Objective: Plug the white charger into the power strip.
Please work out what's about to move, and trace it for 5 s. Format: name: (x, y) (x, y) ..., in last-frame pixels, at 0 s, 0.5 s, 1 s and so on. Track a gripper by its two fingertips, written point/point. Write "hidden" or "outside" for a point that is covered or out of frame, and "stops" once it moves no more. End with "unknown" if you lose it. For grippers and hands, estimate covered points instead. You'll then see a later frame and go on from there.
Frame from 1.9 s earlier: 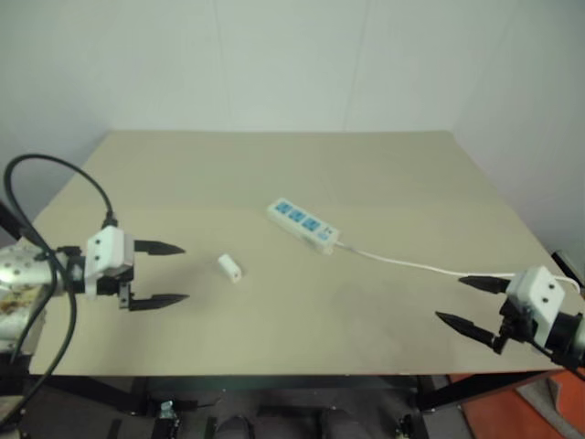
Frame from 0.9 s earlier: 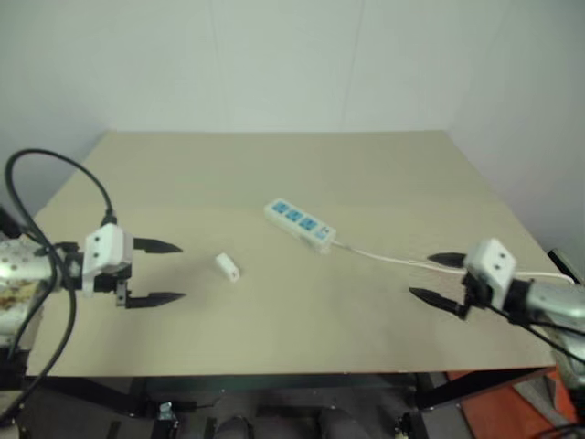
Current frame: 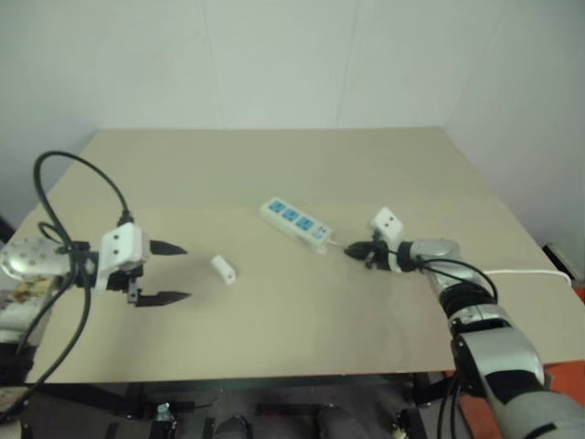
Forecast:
white power strip with blue sockets: (296, 224) (304, 233) (316, 252) (318, 256) (318, 256) (317, 257) (315, 258) stops
left gripper: (188, 252)/(192, 294) (191, 244)/(196, 287) (196, 240)/(199, 282) (202, 240)/(204, 283) (207, 241)/(208, 284) (220, 242)/(216, 281) (240, 245)/(225, 278) (260, 248)/(235, 274) (261, 265)/(223, 283) (255, 271)/(216, 288) (248, 269)/(216, 284)
right gripper: (346, 248)/(344, 252) (352, 260)/(350, 263) (364, 271)/(351, 290) (354, 265)/(333, 287) (347, 264)/(325, 285) stops

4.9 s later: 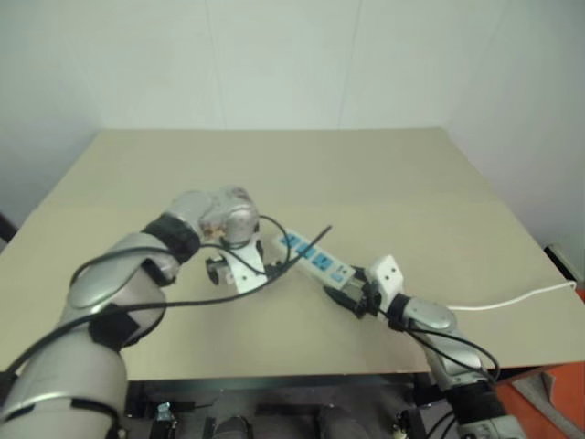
white power strip with blue sockets: (313, 259) (313, 259) (313, 259) (292, 271) (271, 282) (263, 287) stops
white charger: (224, 269) (224, 269) hidden hidden (267, 261) (270, 265) (273, 270) (275, 273) (278, 276) (277, 279) (277, 282)
left gripper: (248, 269)/(217, 284) (247, 269)/(216, 284) (239, 273)/(228, 282) (256, 261)/(249, 272) (273, 249)/(269, 263) (282, 250)/(281, 264) (284, 256)/(283, 269) (287, 260)/(286, 272) (290, 263)/(288, 275) (289, 266)/(287, 279) (288, 269)/(286, 283)
right gripper: (343, 266)/(323, 287) (343, 266)/(324, 287) (343, 266)/(323, 287) (324, 269)/(311, 295) (306, 271)/(298, 302) (298, 273)/(293, 306) stops

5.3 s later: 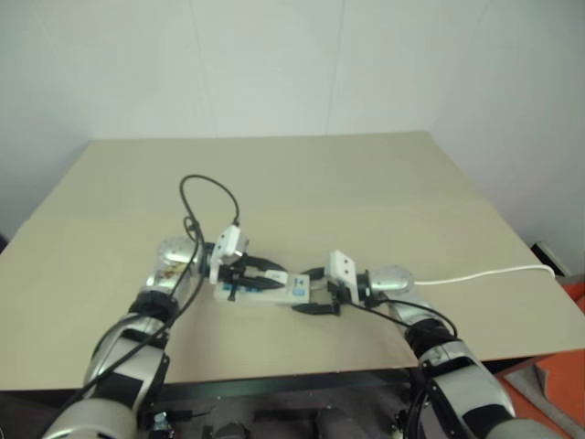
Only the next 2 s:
left gripper: (287, 271)/(285, 285) (285, 273)/(284, 291) (279, 275)/(281, 302) (275, 267)/(272, 304) (211, 255)/(209, 295)
right gripper: (297, 274)/(292, 307) (298, 275)/(292, 308) (298, 275)/(292, 308) (297, 275)/(291, 308) (324, 281)/(322, 318)

